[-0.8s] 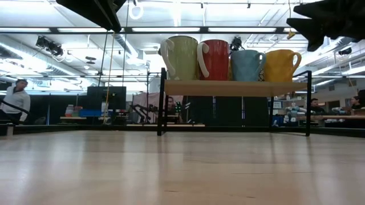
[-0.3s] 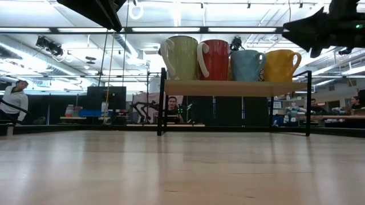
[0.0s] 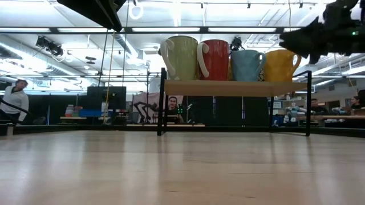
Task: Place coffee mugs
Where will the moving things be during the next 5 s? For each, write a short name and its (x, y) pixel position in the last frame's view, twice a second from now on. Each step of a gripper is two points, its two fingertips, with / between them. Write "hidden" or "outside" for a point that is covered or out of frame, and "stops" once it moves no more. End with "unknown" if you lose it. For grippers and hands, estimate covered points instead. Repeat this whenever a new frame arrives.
left gripper: (119, 32)/(111, 30) (119, 32)/(111, 30) outside outside outside outside (107, 19)/(104, 13) (104, 24)/(101, 18) (99, 32)/(96, 27) (93, 39)/(92, 36) (95, 44)/(93, 41)
right gripper: (279, 44)/(279, 36) (279, 59)/(287, 50) stops

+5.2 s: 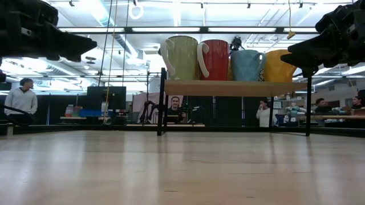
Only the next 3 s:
left gripper: (97, 45)/(95, 42) (98, 55)/(95, 52) (97, 51)/(94, 48) (96, 46)/(94, 43) (95, 41)/(93, 39) (93, 36)/(91, 33) (92, 31)/(90, 28)

